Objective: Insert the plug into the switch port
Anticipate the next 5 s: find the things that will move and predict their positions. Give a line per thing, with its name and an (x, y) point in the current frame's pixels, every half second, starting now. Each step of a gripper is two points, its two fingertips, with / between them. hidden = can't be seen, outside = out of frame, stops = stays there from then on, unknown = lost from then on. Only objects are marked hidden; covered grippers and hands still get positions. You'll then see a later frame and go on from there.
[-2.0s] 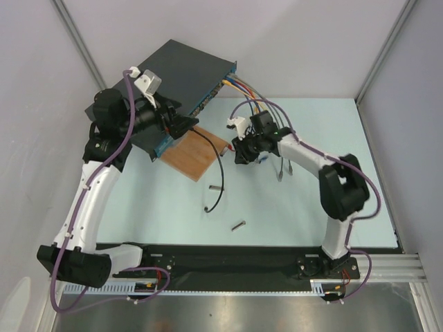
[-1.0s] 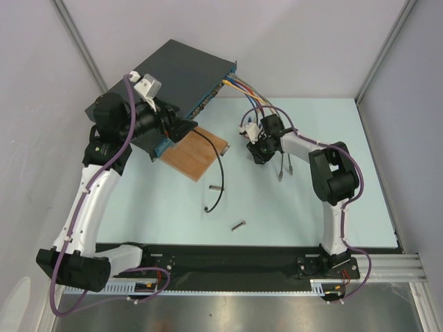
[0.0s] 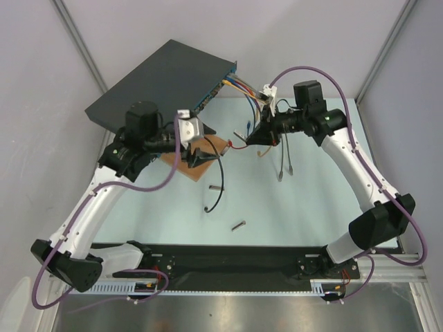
silver transceiver plug: (239, 136) (232, 152) (231, 157) (231, 155) (232, 151) (232, 148) (230, 147) (234, 123) (236, 98) (229, 89) (226, 83)
robot's left gripper: (216, 133)/(219, 155) (229, 144)/(227, 163) (230, 157)/(230, 157) (230, 153)/(230, 153) (229, 150)/(229, 150) (230, 148)/(230, 148) (229, 146)/(229, 146) (227, 132)/(230, 152) (188, 94)/(206, 113) (176, 100)/(195, 111) (177, 101)/(196, 112)
robot's right gripper: (247, 141)/(247, 141) (236, 155)/(236, 155) (237, 160)/(237, 157) (235, 158)/(235, 152) (235, 147)/(236, 144) (234, 147)/(236, 141) (234, 146)/(235, 141) (234, 140)/(234, 139) (242, 97)/(243, 96) (234, 89)/(235, 88) (230, 86)/(231, 85)

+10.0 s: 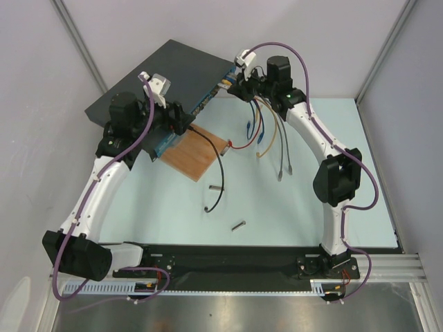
silver transceiver plug: (224, 86) (224, 86) (224, 85) (223, 84) (223, 82) (224, 80) (225, 83) (210, 105) (211, 113) (215, 119) (215, 123)
robot's left gripper: (176, 106)/(194, 115) (175, 106)/(193, 115) (175, 106)/(193, 115) (175, 105)/(193, 115) (175, 105)/(193, 114) (175, 105)/(193, 114) (176, 101)/(194, 114) (202, 94)/(218, 116) (213, 113)/(213, 113) (217, 120)/(217, 120) (214, 124)/(214, 124)
robot's right gripper: (228, 90)/(229, 89) (228, 88)/(229, 87) (228, 87)/(229, 86) (228, 85)/(229, 84) (227, 82)/(228, 81) (222, 74)/(223, 73) (233, 74)/(233, 74) (213, 99)/(214, 98) (215, 110)/(215, 109) (220, 117)/(220, 115) (222, 124)/(222, 120)

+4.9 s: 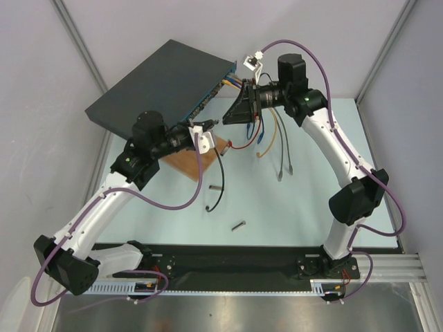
silver transceiver plug: (215, 122) (215, 127) (215, 129) (216, 127) (216, 131) (216, 133) (228, 106) (223, 91) (218, 92) stops
robot's left gripper: (214, 124)/(214, 124) (215, 128)/(215, 128) (216, 129)/(216, 129) (212, 125)/(215, 137) (214, 131)/(214, 131) (215, 133)/(215, 133) (193, 104)/(209, 124) (183, 103)/(198, 110) stops
robot's right gripper: (223, 122)/(223, 119) (218, 127)/(219, 121) (216, 130)/(217, 129) (222, 128)/(222, 127) (221, 131)/(221, 131) (220, 133)/(220, 133) (233, 107)/(233, 107) (227, 89)/(228, 89) (224, 95)/(224, 94) stops

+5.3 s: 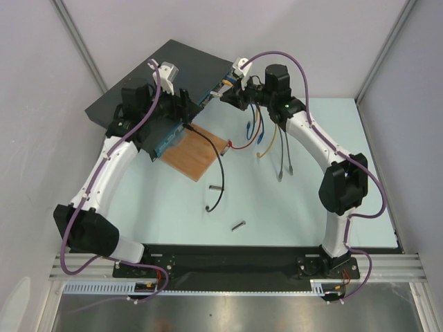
silver transceiver plug: (217, 94) (221, 90) (224, 88) (222, 92) (219, 92) stops
robot's right gripper: (223, 96)/(223, 96) (224, 96)/(224, 95) (233, 87)/(234, 86) (224, 96)/(225, 95) (224, 94)/(224, 94) (223, 95)/(223, 94) stops

